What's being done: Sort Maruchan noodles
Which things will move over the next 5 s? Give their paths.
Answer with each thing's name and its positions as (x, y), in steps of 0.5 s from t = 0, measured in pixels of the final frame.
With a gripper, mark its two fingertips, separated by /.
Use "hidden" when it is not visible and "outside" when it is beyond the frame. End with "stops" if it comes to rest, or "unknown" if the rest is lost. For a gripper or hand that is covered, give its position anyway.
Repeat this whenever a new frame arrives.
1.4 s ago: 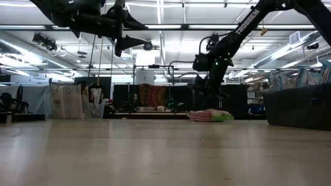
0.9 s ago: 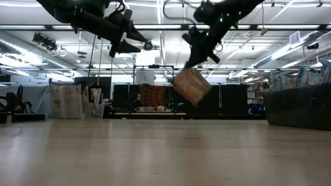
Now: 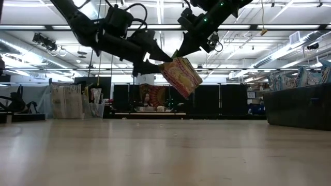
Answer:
Maruchan noodle packet: (180, 76) (181, 75) (178, 57) (170, 34) hidden hidden hidden hidden hidden hidden hidden
robot's left gripper: (164, 70)/(171, 60) (178, 70)/(183, 64) (180, 61)/(182, 59) outside outside outside outside outside outside outside outside
robot's right gripper: (177, 56)/(177, 56) (177, 55)/(177, 55) (178, 31)/(182, 36) outside/(205, 1) outside/(203, 2) outside/(191, 10) outside/(192, 14) outside/(194, 4) outside outside outside

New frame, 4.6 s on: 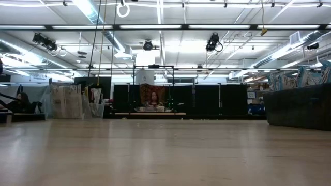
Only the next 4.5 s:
robot's left gripper: outside outside outside outside (78, 1)/outside (75, 19)/(73, 18) (80, 40)/(79, 39) stops
robot's right gripper: outside outside outside outside outside (275, 3)/(274, 5) (267, 31)/(266, 32) stops

